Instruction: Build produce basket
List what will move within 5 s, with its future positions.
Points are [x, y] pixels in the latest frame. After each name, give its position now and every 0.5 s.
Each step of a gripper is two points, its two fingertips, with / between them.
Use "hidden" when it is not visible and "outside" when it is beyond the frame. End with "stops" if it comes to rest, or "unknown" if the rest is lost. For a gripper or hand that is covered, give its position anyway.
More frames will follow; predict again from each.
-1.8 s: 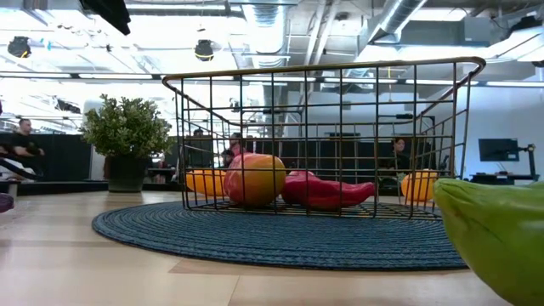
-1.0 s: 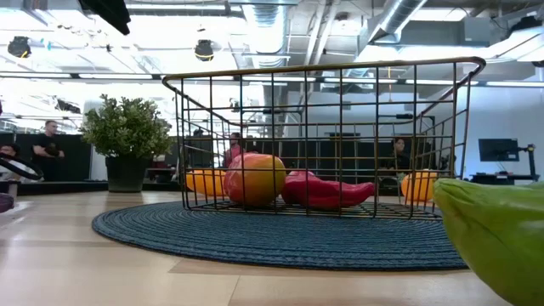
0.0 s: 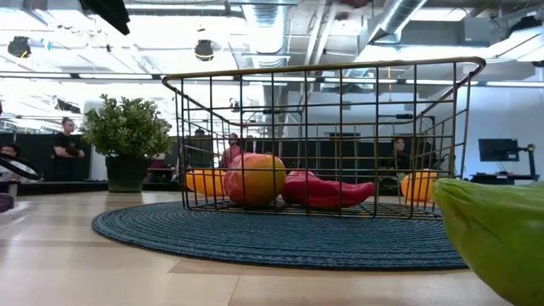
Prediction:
reddish sweet potato: hidden [323, 59] [342, 122] [339, 138] [336, 153] [324, 156] [319, 156] [321, 164] [323, 166] [323, 167] [313, 182]
red-yellow mango: [254, 180] [254, 180] [254, 180] [254, 180] [254, 180] [254, 180] [254, 180] [253, 180] [247, 180] [239, 179] [239, 179]
robot's right gripper: outside [313, 61]/[317, 69] [336, 131]/[340, 135] [330, 150]/[336, 151] [327, 167]/[333, 168] [316, 165]/[323, 166] [311, 164]/[318, 165] [308, 173]/[316, 175] [312, 180]/[319, 182] [307, 185]/[328, 189] [281, 142]/[302, 152]

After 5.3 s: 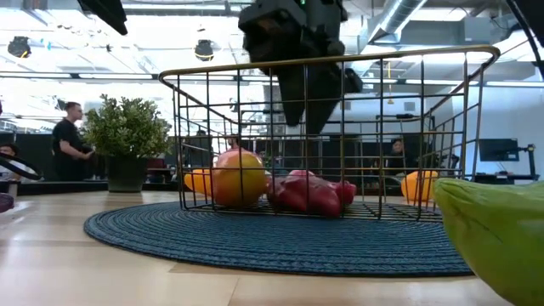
green squash: [505, 235] [505, 235] [505, 235] [505, 235] [505, 235] [505, 235] [507, 227] [510, 215] [508, 214] [498, 235] [496, 235]
robot's right gripper: [295, 126]/[316, 137] outside/[310, 7] outside outside outside outside outside outside outside outside outside

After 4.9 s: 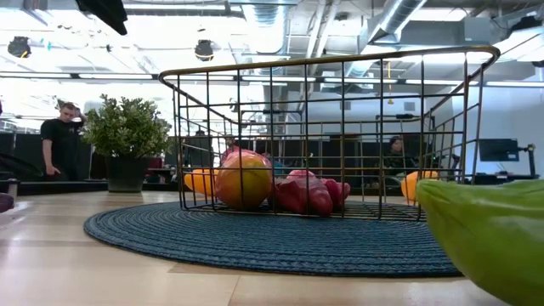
green squash: [496, 235] [498, 214] [503, 150] [500, 214] [488, 182] hidden [337, 68] [342, 78] [355, 41] [390, 29] [350, 84]
robot's right gripper: outside outside outside outside outside outside [324, 35]/[338, 40] [370, 115]/[382, 113] [360, 58]/[370, 60] [400, 29]/[412, 36] [331, 80]/[345, 92]

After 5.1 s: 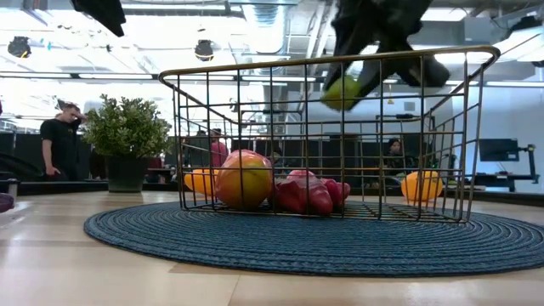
reddish sweet potato: [301, 195] [314, 196] stops
green squash: [342, 93] [351, 136] [359, 146] [362, 149] [364, 155] [360, 167] [352, 165] [356, 168] stops
wire basket: [328, 136] [346, 134] [350, 134] stops
red-yellow mango: [244, 181] [257, 182] stops
long red pepper: [313, 192] [326, 192] stops
robot's left gripper: [122, 36]/[124, 25] [124, 36]/[126, 26] [125, 36]/[127, 26] [126, 36]/[128, 27] [126, 36]/[128, 27] [126, 36]/[128, 27] [126, 36]/[128, 27] [128, 35]/[130, 25] [138, 38]/[140, 30] [138, 39]/[140, 31] [139, 39]/[145, 30]
robot's right gripper: [327, 87]/[340, 99] [338, 137]/[355, 148] [349, 143]/[365, 153] [353, 146]/[369, 155] [361, 142]/[378, 153] [357, 139]/[383, 156] [337, 126]/[354, 141] [283, 31]/[302, 62] [279, 27]/[291, 46] [372, 88]/[383, 93] [409, 121]/[421, 117]

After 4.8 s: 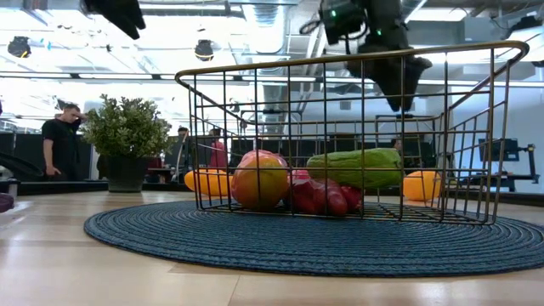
robot's right gripper: [400, 111]/[410, 110] [436, 152]/[448, 143] [412, 165]/[430, 158] [402, 151]/[426, 153] [398, 157]/[422, 160] [409, 178]/[433, 176] [412, 177]/[436, 174] [402, 163]/[418, 160] [410, 154]/[419, 153] [411, 154]/[414, 152] [422, 169]/[423, 166]

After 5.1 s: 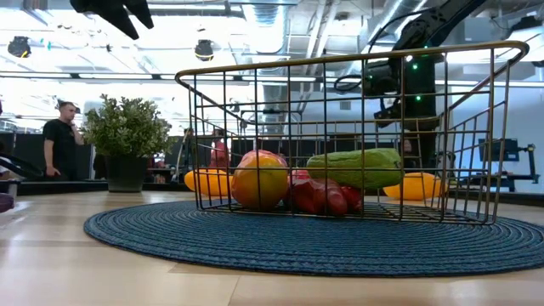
orange pepper: [415, 187] [415, 187] [415, 187] [415, 187] [415, 187] [413, 187] [412, 187] [415, 185] [380, 118] [376, 86] [381, 75]
robot's right gripper: [420, 170]/[421, 166] [412, 170]/[415, 167] [407, 170]/[411, 168] [410, 178]/[415, 175] [409, 177]/[416, 176] [402, 178]/[412, 178] [407, 193]/[415, 190] [408, 185]/[413, 184] [376, 121]/[382, 122] [363, 58]/[370, 65] [377, 84]/[392, 91]

